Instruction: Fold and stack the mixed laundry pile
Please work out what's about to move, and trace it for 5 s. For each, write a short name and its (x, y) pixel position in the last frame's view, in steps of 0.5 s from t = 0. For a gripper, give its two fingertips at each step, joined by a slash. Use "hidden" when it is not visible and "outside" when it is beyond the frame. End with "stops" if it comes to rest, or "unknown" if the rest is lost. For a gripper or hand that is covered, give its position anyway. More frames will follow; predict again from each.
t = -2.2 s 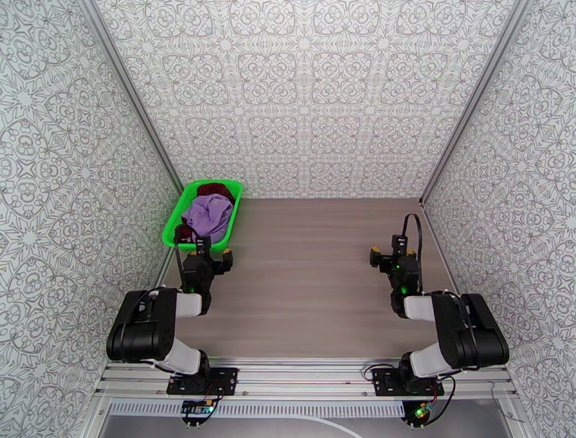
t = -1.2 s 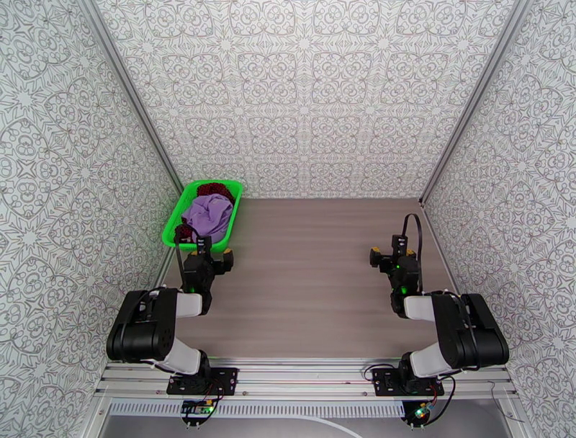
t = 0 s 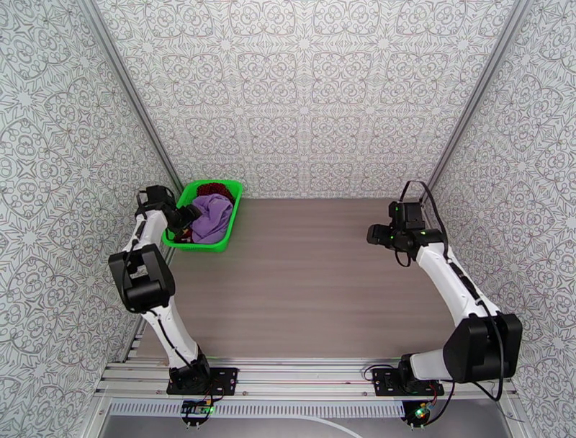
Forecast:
purple t-shirt: (209, 218) (209, 218) (209, 218) (206, 216) (198, 204) (225, 197) (246, 221) (244, 225) (250, 236) (261, 241) (288, 224)
left gripper: (184, 212)/(199, 214) (191, 212)/(205, 214) (195, 218)/(202, 219) (195, 197)/(198, 199) (196, 138)/(201, 143) (214, 130)/(218, 136) (216, 130)/(220, 137) (217, 137)/(221, 144) (227, 161)/(231, 168) (235, 179)/(243, 185) (246, 212)/(271, 226)
right gripper: (370, 234)/(392, 236) (365, 236)/(387, 238) (363, 235)/(385, 237) (353, 233)/(376, 233) (312, 235)/(335, 224) (283, 235)/(301, 218) (248, 231)/(262, 217) (236, 231)/(256, 211) (236, 212)/(250, 195) (248, 192)/(253, 185) (283, 175)/(287, 171)

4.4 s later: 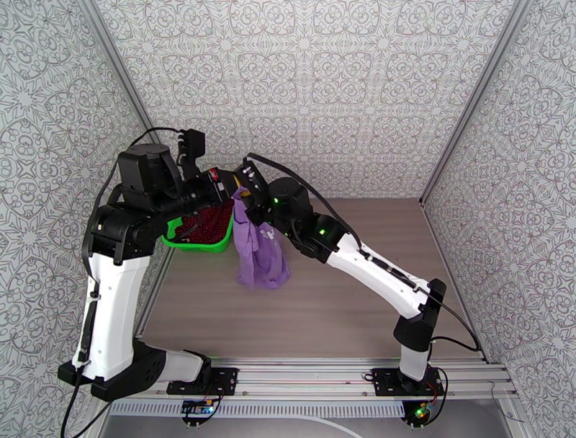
purple t-shirt: (258, 244) (278, 228) (320, 214) (322, 225) (323, 224) (322, 224) (321, 227) (319, 226) stops
left gripper: (236, 178)/(240, 185) (239, 196)/(260, 207) (264, 256)/(301, 276) (253, 237)/(294, 245) (265, 242)/(299, 251) (283, 244)/(293, 245) (268, 224)/(276, 228) (268, 232)/(292, 243) (281, 251)/(307, 265) (274, 238)/(297, 249) (274, 230)/(294, 241)
right gripper: (242, 195)/(248, 187) (274, 179)/(278, 174) (308, 165)/(313, 162) (307, 177)/(312, 173) (310, 175)/(314, 171) (312, 177)/(316, 173) (320, 183)/(324, 179) (319, 179)/(323, 176) (316, 178)/(320, 175) stops

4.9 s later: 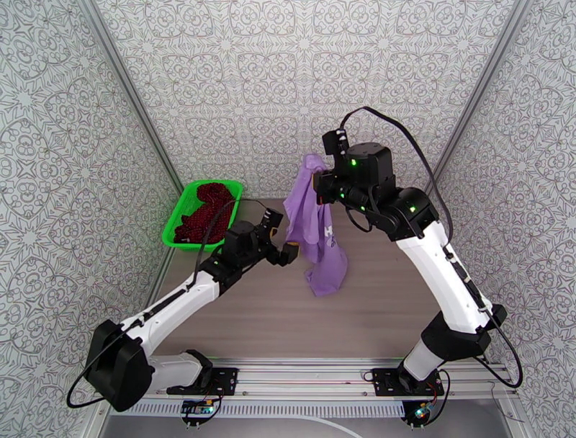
purple t-shirt: (315, 226) (316, 229) (296, 222) (245, 229) (216, 245) (269, 278) (291, 284) (302, 283) stops
left gripper: (273, 232)/(294, 243) (282, 226)/(294, 232) (245, 188)/(253, 192) (188, 152)/(196, 157) (168, 141)/(177, 147) (286, 187)/(291, 192) (305, 182)/(317, 187) (292, 160)/(314, 167) (280, 186)/(302, 191) (269, 243)/(285, 246) (258, 300)/(268, 301)
right gripper: (314, 179)/(319, 176) (312, 183)/(317, 179) (307, 201)/(310, 196) (243, 228)/(247, 222) (205, 245)/(210, 239) (298, 266)/(305, 261) (333, 269)/(344, 267) (348, 267)/(363, 269) (346, 261)/(360, 264) (332, 252)/(343, 254) (319, 243)/(325, 244)

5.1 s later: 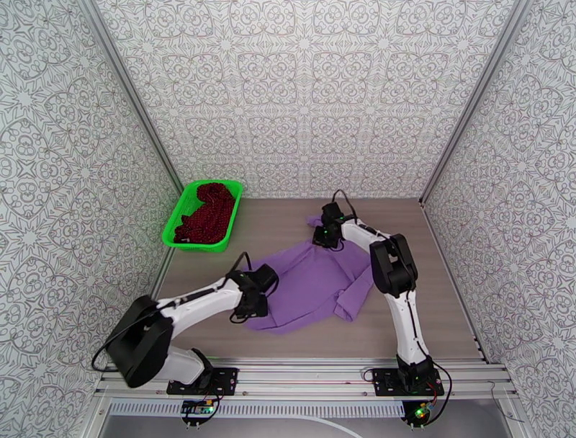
purple t-shirt: (307, 283) (320, 281) (332, 278) (334, 278) (334, 278) (333, 278) (311, 282) (309, 282) (311, 281) (316, 279) (316, 278)
left gripper: (256, 311)/(265, 312) (256, 309)/(264, 309) (256, 307)/(263, 307) (251, 272)/(268, 272) (275, 278)/(287, 278) (269, 286)/(280, 285) (253, 290)/(265, 288) (263, 267)/(278, 266) (269, 274)/(281, 273) (268, 274)/(280, 272) (264, 268)/(278, 266)
right gripper: (316, 241)/(321, 242) (338, 240)/(343, 242) (361, 239)/(365, 242) (366, 224)/(383, 228) (367, 247)/(379, 251) (375, 278)/(386, 285) (379, 257)/(392, 262) (367, 255)/(378, 259) (373, 253)/(383, 258) (388, 267)/(399, 273) (390, 242)/(404, 248)

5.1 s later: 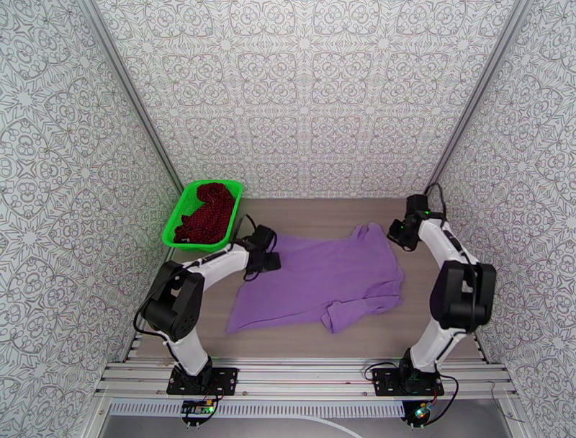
purple t-shirt: (316, 278) (317, 276) (316, 267) (312, 258) (312, 258) (312, 258) (314, 258) (316, 261) stops
left gripper: (264, 267)/(278, 265) (265, 242)/(280, 240) (268, 234)/(281, 232) (265, 225)/(278, 224) (258, 205)/(275, 203) (277, 248)/(292, 247) stops
right gripper: (390, 234)/(404, 241) (368, 244)/(378, 248) (362, 233)/(372, 237) (357, 224)/(370, 231) (339, 253)/(358, 256) (331, 300)/(345, 300) (339, 301)/(347, 303) (354, 314)/(362, 315) (361, 321)/(374, 322) (348, 305)/(364, 307) (343, 306)/(356, 310)

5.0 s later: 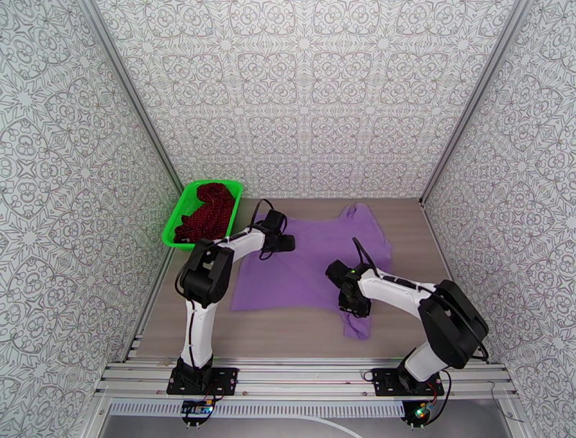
left gripper: (280, 247)/(292, 246) (279, 247)/(292, 246) (277, 246)/(290, 245) (274, 244)/(287, 244) (251, 258)/(266, 258) (242, 276)/(256, 275) (238, 295)/(250, 292) (234, 305)/(248, 297) (231, 315)/(247, 302) (234, 312)/(244, 303) (239, 289)/(244, 285)
right gripper: (343, 306)/(356, 310) (353, 309)/(365, 314) (360, 298)/(374, 303) (367, 288)/(383, 293) (364, 253)/(379, 259) (365, 237)/(377, 243) (366, 227)/(378, 233) (366, 231)/(382, 235) (365, 234)/(385, 238) (364, 242)/(384, 244) (348, 284)/(371, 285)

